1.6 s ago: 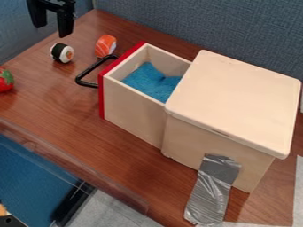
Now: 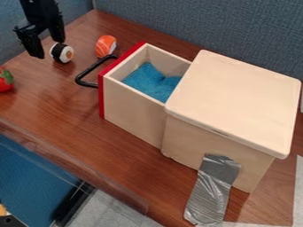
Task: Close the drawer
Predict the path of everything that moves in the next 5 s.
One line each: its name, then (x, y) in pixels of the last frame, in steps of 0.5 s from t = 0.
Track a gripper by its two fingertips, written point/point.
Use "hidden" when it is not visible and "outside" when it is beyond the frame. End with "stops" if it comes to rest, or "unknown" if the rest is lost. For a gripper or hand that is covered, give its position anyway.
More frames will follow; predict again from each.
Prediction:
wooden drawer with red front: (144, 94) (144, 94) (144, 94) (144, 94) (150, 97) (163, 103) (177, 111) (191, 117) (205, 124) (209, 126) (209, 126)
black robot gripper: (40, 58)/(59, 42) (57, 61)/(76, 46) (68, 69)/(88, 54) (73, 86)/(92, 71) (78, 91)/(97, 77) (89, 99)/(107, 84) (101, 105)/(119, 90) (113, 111)/(131, 94) (125, 116)/(143, 99) (113, 98)/(128, 82) (87, 65)/(100, 49)

